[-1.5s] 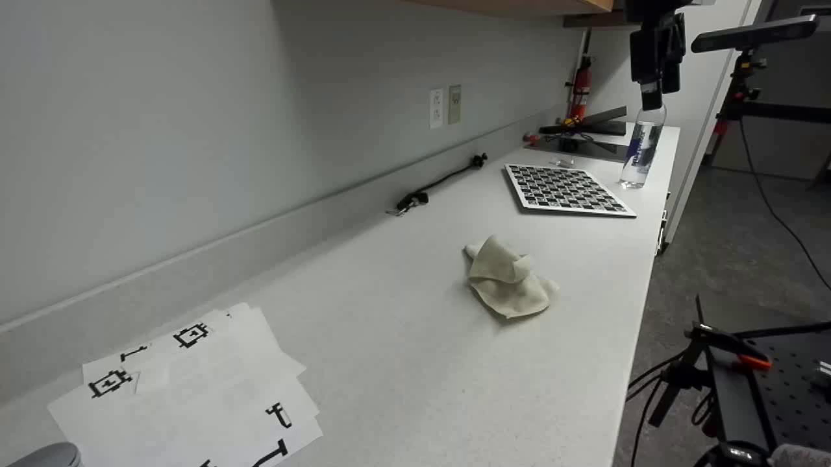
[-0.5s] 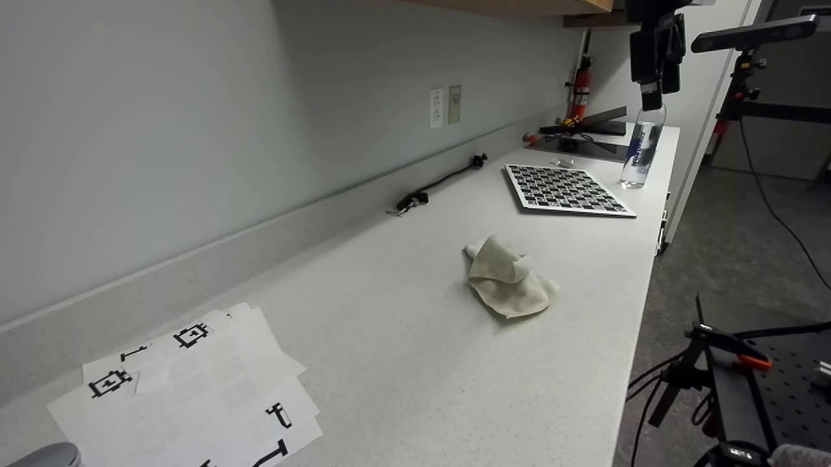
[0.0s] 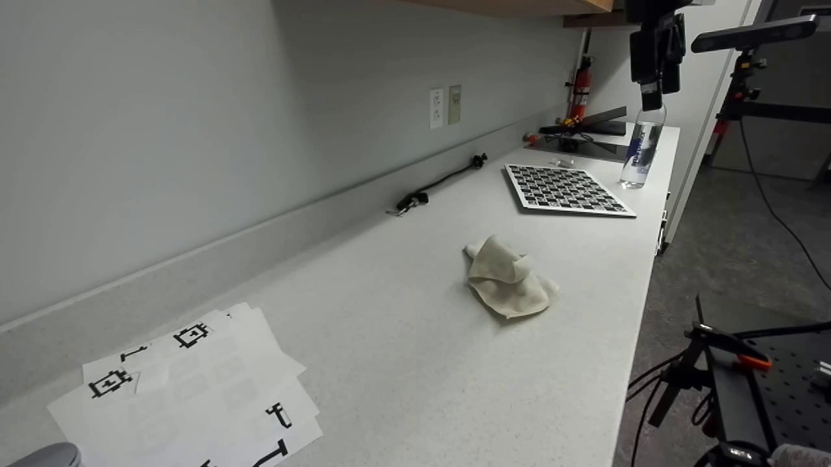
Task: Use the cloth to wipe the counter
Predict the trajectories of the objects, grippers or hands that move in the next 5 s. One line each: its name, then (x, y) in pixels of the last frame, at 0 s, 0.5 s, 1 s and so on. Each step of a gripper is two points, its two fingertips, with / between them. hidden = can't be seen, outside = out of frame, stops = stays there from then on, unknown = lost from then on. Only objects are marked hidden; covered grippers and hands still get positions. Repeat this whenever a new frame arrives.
gripper: (672, 91)/(654, 108) (672, 92)/(654, 109) (671, 93)/(654, 110) (671, 93)/(654, 110) (677, 110)/(662, 129) (656, 157)/(645, 181) (591, 194)/(583, 222) (574, 204)/(566, 232) (570, 210)/(562, 238) (527, 235)/(517, 263) (502, 247)/(490, 274)

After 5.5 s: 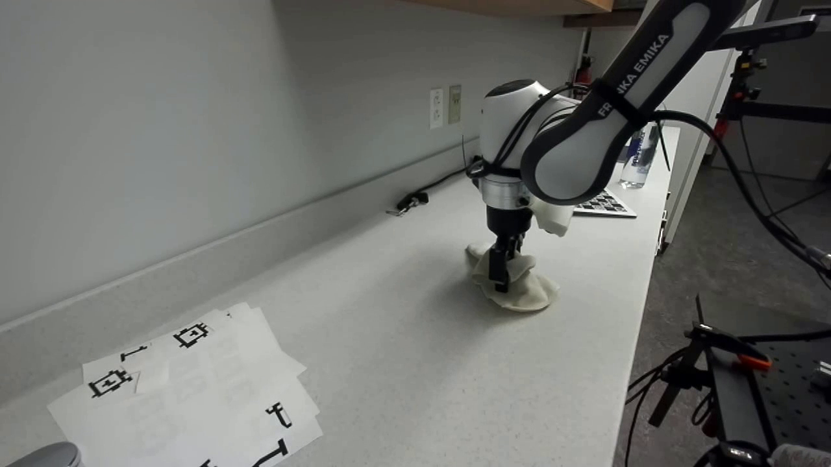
beige cloth: (512, 280) (503, 279) (472, 309) (437, 335) (397, 325) (372, 295) (375, 292) (382, 291) (400, 302) (415, 305) (431, 308)
gripper: (514, 262)/(502, 289) (501, 274)/(495, 288) (471, 304)/(470, 310) (429, 331)/(429, 338) (391, 322)/(390, 329) (364, 275)/(362, 281) (371, 289)/(368, 294) (377, 290)/(373, 295) (399, 302)/(396, 307) (447, 323)/(445, 329) (475, 329)/(474, 335)

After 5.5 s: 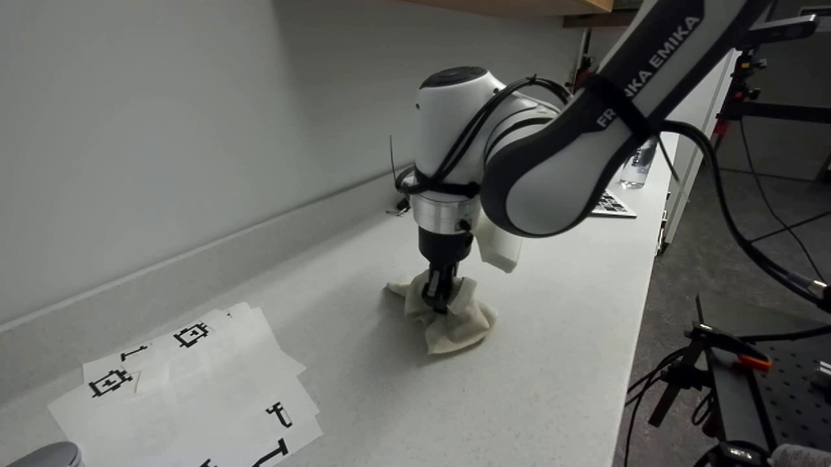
beige cloth: (445, 310) (424, 303) (403, 296) (395, 293) (443, 307) (502, 319) (516, 321) (460, 293) (423, 281) (406, 282) (389, 283)
gripper: (441, 305)/(439, 310) (382, 275)/(378, 280) (379, 287)/(375, 292) (388, 289)/(384, 294) (440, 305)/(437, 310) (506, 318)/(504, 324) (520, 321)/(519, 327) (456, 288)/(453, 294) (396, 259)/(392, 264) (374, 266)/(370, 271) (381, 280)/(377, 284)

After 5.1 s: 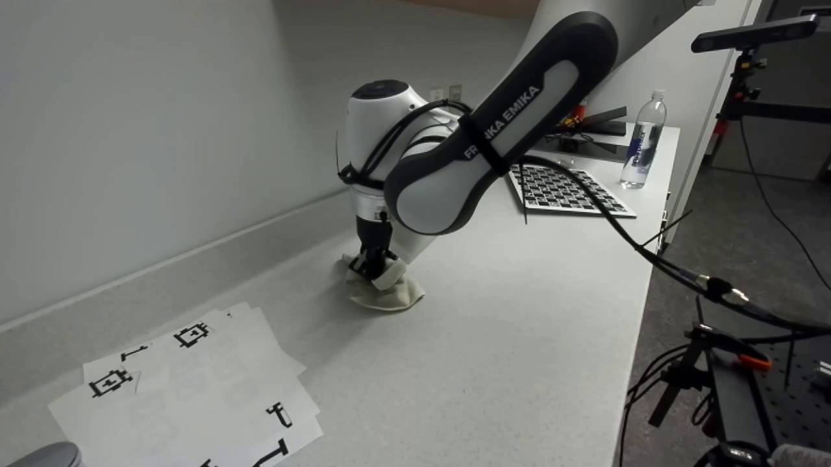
beige cloth: (384, 283) (431, 297) (467, 306) (488, 305) (437, 267) (391, 264) (382, 276) (403, 285) (438, 290) (474, 295) (496, 296)
gripper: (383, 280)/(378, 285) (416, 294)/(413, 299) (481, 308)/(479, 314) (496, 306)/(494, 311) (434, 263)/(432, 268) (386, 254)/(382, 258) (382, 280)/(378, 284) (384, 280)/(379, 284) (420, 289)/(416, 293) (468, 297)/(464, 302) (493, 294)/(490, 299)

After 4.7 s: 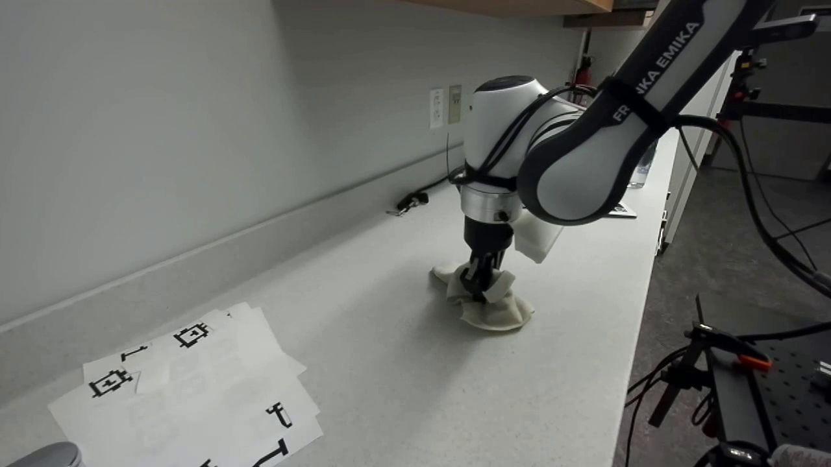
beige cloth: (486, 297) (486, 286) (448, 256) (408, 240) (388, 264) (398, 281) (427, 291) (468, 299) (507, 305) (526, 299) (518, 297)
gripper: (482, 297)/(479, 301) (488, 289)/(485, 293) (445, 247)/(441, 251) (402, 231)/(397, 234) (388, 258)/(383, 261) (398, 280)/(394, 284) (418, 288)/(414, 293) (477, 299)/(475, 304) (514, 307)/(513, 312) (524, 296)/(522, 302) (520, 271)/(513, 288)

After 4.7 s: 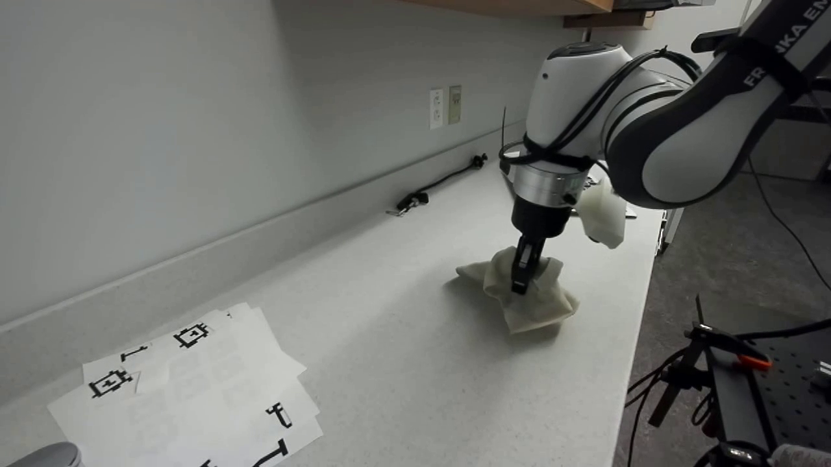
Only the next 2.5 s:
beige cloth: (525, 291) (512, 303) stops
gripper: (521, 283)/(518, 291) (520, 261)/(510, 286) (528, 244)/(517, 275) (560, 229)/(554, 259) (563, 201)/(558, 228) (569, 190)/(563, 216)

